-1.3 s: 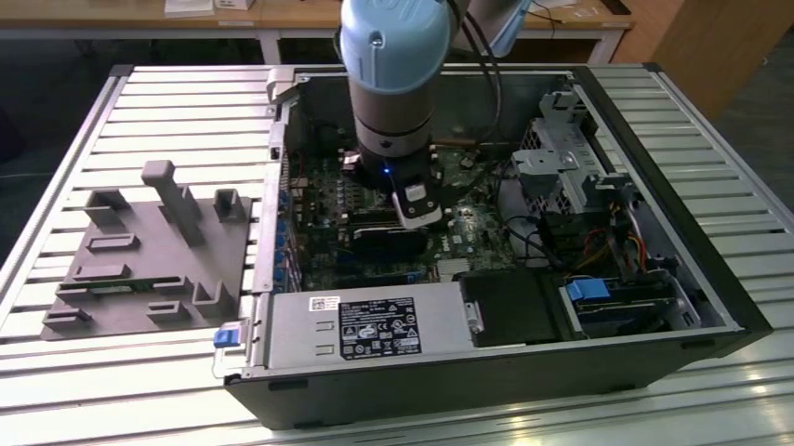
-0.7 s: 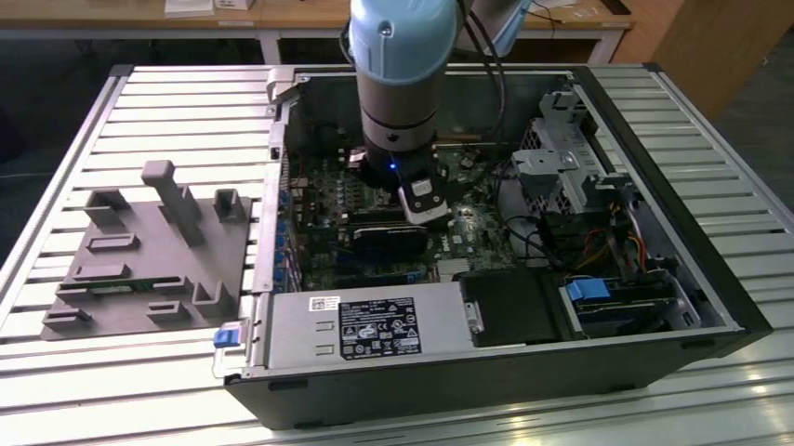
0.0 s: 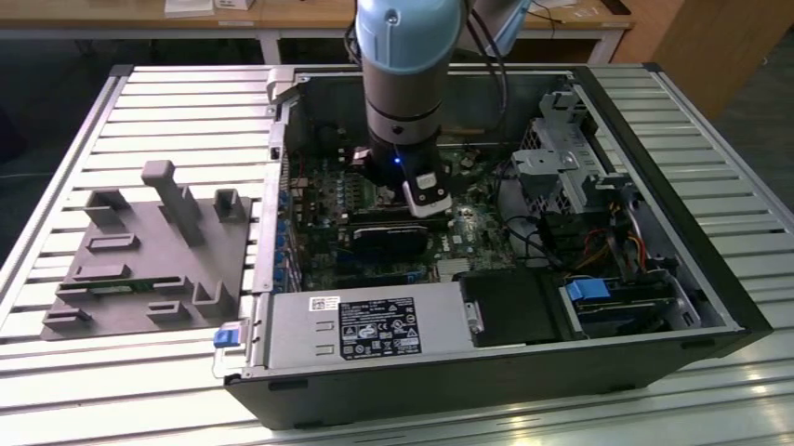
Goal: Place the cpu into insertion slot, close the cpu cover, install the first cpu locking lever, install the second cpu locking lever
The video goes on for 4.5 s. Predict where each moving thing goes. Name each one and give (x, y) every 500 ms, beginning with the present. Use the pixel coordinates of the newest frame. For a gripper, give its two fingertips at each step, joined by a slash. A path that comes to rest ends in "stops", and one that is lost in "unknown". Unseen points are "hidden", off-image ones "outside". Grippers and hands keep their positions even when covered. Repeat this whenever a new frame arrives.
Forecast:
gripper: (403, 196)/(402, 196) (404, 194)/(404, 194) (405, 191)/(405, 191) (405, 189)/(405, 189) (405, 186)/(405, 186) (405, 186)/(405, 186) (405, 185)/(405, 185) (406, 179)/(405, 179) stops

